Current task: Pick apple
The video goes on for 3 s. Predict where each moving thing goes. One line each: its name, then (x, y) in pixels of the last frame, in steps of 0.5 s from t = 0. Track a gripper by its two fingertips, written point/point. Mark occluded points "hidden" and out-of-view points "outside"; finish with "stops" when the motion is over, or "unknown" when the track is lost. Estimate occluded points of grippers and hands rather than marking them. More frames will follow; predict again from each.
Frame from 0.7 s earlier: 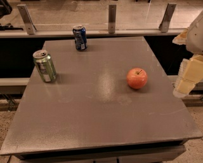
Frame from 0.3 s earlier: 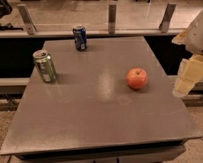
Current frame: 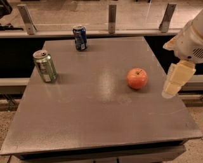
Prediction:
robot gripper: (167, 96)/(164, 47) (157, 95)/(157, 51) (149, 95)/(151, 54) (142, 94)/(146, 57) (137, 92)/(141, 62) (134, 90)/(136, 66) (134, 85)/(135, 67)

